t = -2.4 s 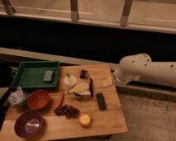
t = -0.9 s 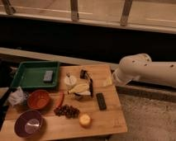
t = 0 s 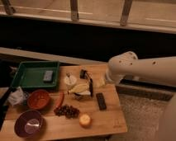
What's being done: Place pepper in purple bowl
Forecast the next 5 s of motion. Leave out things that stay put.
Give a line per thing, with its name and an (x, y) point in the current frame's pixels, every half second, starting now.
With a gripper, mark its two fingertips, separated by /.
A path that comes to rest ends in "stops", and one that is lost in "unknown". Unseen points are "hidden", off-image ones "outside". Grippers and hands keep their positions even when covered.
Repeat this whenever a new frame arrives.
robot's right gripper: (100, 86)/(118, 81) (89, 85)/(107, 79) (74, 87)/(91, 78) (68, 88)/(85, 79) (64, 89)/(80, 79) (54, 95)/(70, 84) (53, 100)/(69, 89) (50, 104)/(65, 92) (54, 100)/(69, 90) (53, 101)/(68, 90) (52, 102)/(67, 92)

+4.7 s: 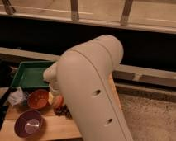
red chili pepper: (61, 100) (61, 100) (61, 100) (61, 100) (61, 100) (61, 100) (61, 100) (60, 99) (59, 97) (56, 95) (52, 93)
robot's right gripper: (53, 102)/(68, 91) (53, 101)/(68, 92) (52, 102)/(67, 92) (52, 102)/(67, 93) (52, 103)/(67, 93) (54, 103)/(69, 95) (60, 101)/(66, 98) (62, 99)/(63, 98) (61, 97)/(62, 97) (59, 95)/(60, 95) (55, 93)/(56, 92)

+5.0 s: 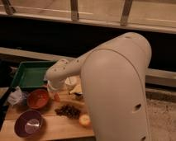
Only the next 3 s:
red chili pepper: (52, 93) (42, 99) (33, 106) (29, 114) (26, 120) stops
robot's right gripper: (55, 93)/(56, 92) (46, 97)/(47, 96) (38, 105)/(38, 104) (29, 118)/(31, 115) (27, 123)/(30, 115) (28, 122)/(30, 117) (25, 127)/(31, 112)

